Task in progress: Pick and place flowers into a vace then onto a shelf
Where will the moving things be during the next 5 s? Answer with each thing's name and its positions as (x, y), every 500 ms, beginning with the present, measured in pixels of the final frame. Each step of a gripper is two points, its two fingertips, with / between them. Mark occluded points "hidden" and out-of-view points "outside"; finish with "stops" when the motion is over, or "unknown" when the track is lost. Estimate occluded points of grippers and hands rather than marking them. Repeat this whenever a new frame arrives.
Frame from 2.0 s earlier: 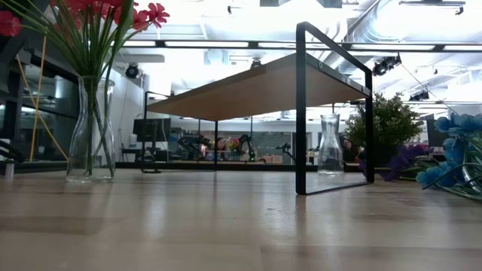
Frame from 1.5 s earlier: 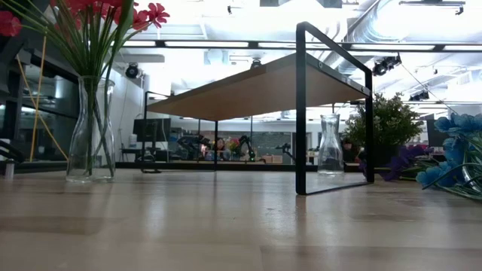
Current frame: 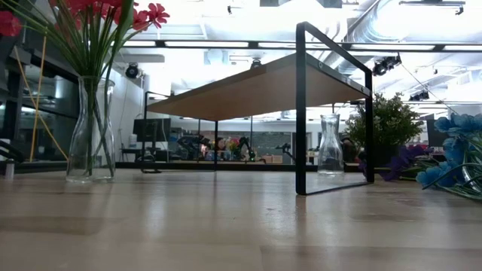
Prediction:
red rose with stem: hidden hidden (322, 13) (314, 20) (307, 23) (316, 28) (320, 49) (324, 71) (325, 83) (324, 90) (326, 90)
robot's left gripper: outside outside outside outside outside (225, 1)/outside (226, 1)/outside outside stops
robot's right gripper: outside outside (323, 25)/(323, 25) (314, 32)/(314, 32) (307, 41)/(307, 41) (312, 39)/(312, 39) (328, 55)/(328, 55) (325, 74)/(325, 74) (329, 90)/(329, 90) (327, 89)/(331, 90) (326, 85)/(333, 87)

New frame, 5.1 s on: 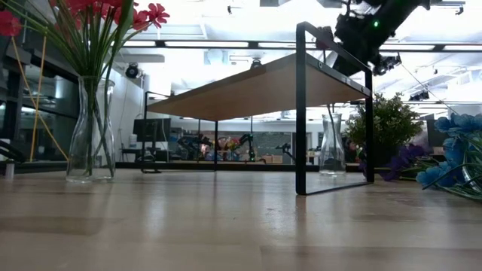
robot's right gripper: (328, 79)/(335, 81) (370, 51)/(375, 59) (410, 23)/(420, 39) (432, 6)/(441, 25) outside/(444, 1) outside/(457, 18) (440, 50)/(453, 56) (426, 81)/(445, 90) (434, 131)/(457, 138) (436, 156)/(461, 161) (432, 174)/(458, 178)

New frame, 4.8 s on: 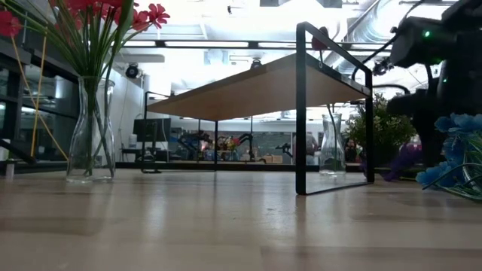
purple flower sprig: (414, 163) (413, 165) (407, 162) (404, 142) (403, 103) (389, 53) (367, 22) (350, 15) (341, 23) (331, 31) (324, 41)
robot's right gripper: (429, 170)/(454, 175) (429, 182)/(453, 184) (419, 176)/(420, 176) (411, 160)/(411, 160) (408, 106)/(408, 106) (386, 49)/(387, 49) (365, 27)/(365, 27) (343, 16)/(343, 16) (330, 31)/(330, 31) (325, 40)/(326, 40) (323, 45)/(323, 45)

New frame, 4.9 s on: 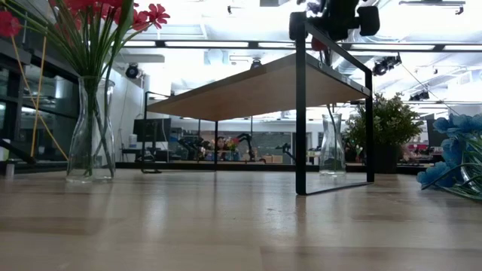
purple flower sprig: (324, 40) (323, 49) (324, 56) (326, 57) (326, 58) (327, 64) (329, 72) (330, 80) (330, 82) (329, 83) (325, 85)
robot's right gripper: (324, 44)/(324, 44) (323, 47)/(323, 47) (318, 54)/(319, 54) (320, 53)/(321, 53) (322, 55)/(323, 55) (322, 54)/(324, 54) (323, 54)/(324, 54) (324, 68)/(325, 68) (323, 70)/(326, 70) (320, 72)/(328, 70) (313, 75)/(325, 73)

